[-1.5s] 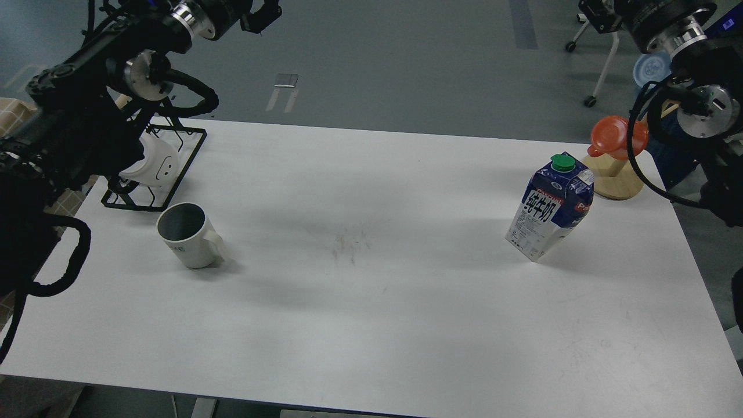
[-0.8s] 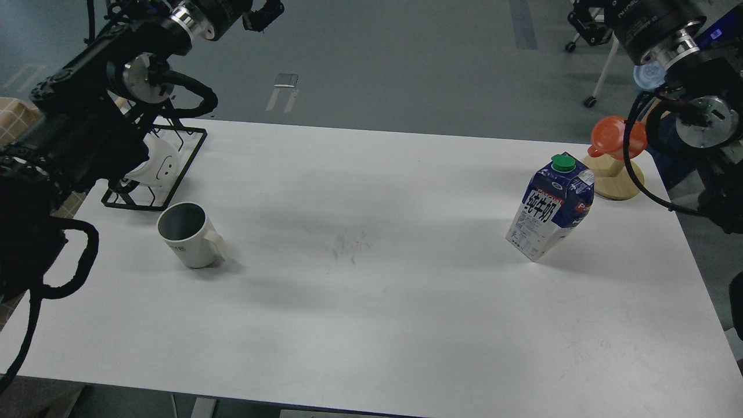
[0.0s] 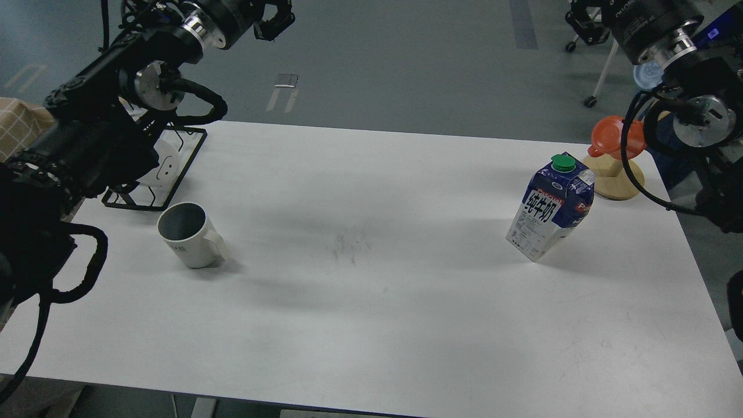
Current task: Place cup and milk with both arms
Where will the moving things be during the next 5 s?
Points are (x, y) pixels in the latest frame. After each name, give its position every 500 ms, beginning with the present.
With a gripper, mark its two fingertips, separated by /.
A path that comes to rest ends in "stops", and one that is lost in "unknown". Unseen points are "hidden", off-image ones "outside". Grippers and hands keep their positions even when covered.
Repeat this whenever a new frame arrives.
white mug with dark interior: (190, 236) (190, 236) (190, 236) (190, 236) (190, 236) (190, 236) (190, 236) (190, 236) (190, 236) (195, 232) (229, 216)
robot's left gripper: outside outside outside outside outside/(289, 43) (168, 140)/(129, 150) (163, 205)/(120, 208) (176, 219)/(135, 224) (181, 223)/(160, 225) (163, 227)/(163, 227) (205, 195)/(205, 195)
robot's right gripper: outside outside outside outside outside outside outside outside outside/(554, 3) outside/(555, 3) outside

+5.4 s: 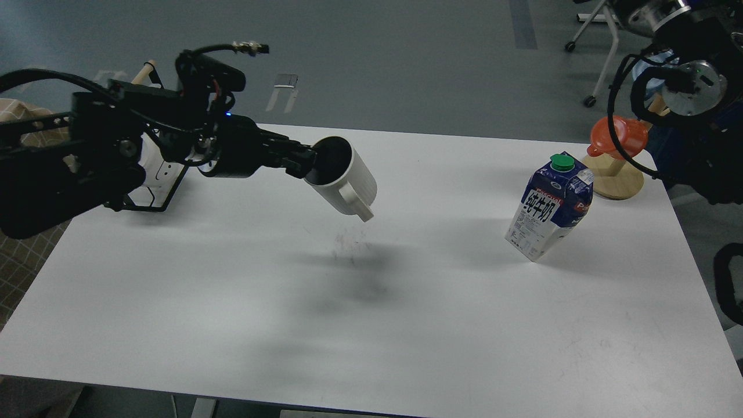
white mug with dark interior: (341, 176) (373, 221) (371, 230) (370, 239) stops
robot's left gripper: (317, 155)/(317, 155) (359, 198)/(359, 198) (359, 211)/(359, 211) (363, 223)/(352, 210) (375, 220)/(347, 188) (354, 1)/(314, 16) outside outside/(323, 5) outside/(325, 11) stops
robot's right gripper: outside outside outside outside outside outside (647, 36)/(670, 47) (638, 178)/(682, 149) (603, 203)/(641, 181) (568, 208)/(603, 189) (554, 196)/(561, 192)

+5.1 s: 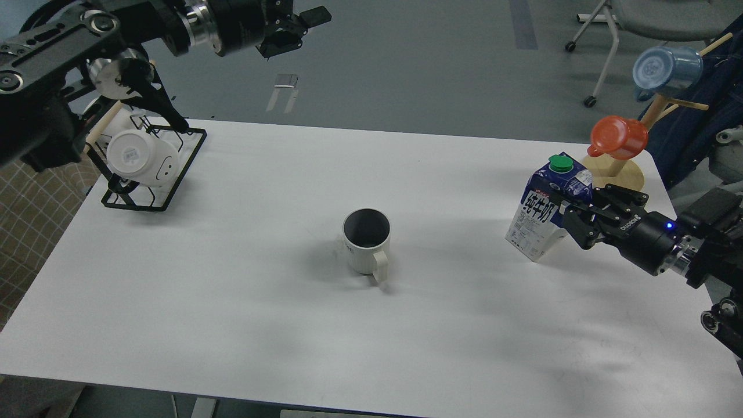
blue and white milk carton: (549, 207) (490, 175) (437, 177) (424, 187) (419, 193) (424, 198) (431, 203) stops
robot's left gripper: outside/(323, 11) outside/(323, 11) outside/(319, 15) outside/(318, 19) outside/(319, 18) outside/(321, 18) outside/(319, 17) outside/(318, 15) outside/(316, 5) outside outside/(311, 21)
robot's right gripper: (557, 194)/(557, 194) (516, 157)/(516, 157) (446, 164)/(446, 164) (432, 174)/(432, 174) (424, 183)/(429, 179) (422, 193)/(439, 179) (423, 198)/(444, 180) (462, 208)/(485, 185) (578, 121)/(603, 110) outside outside

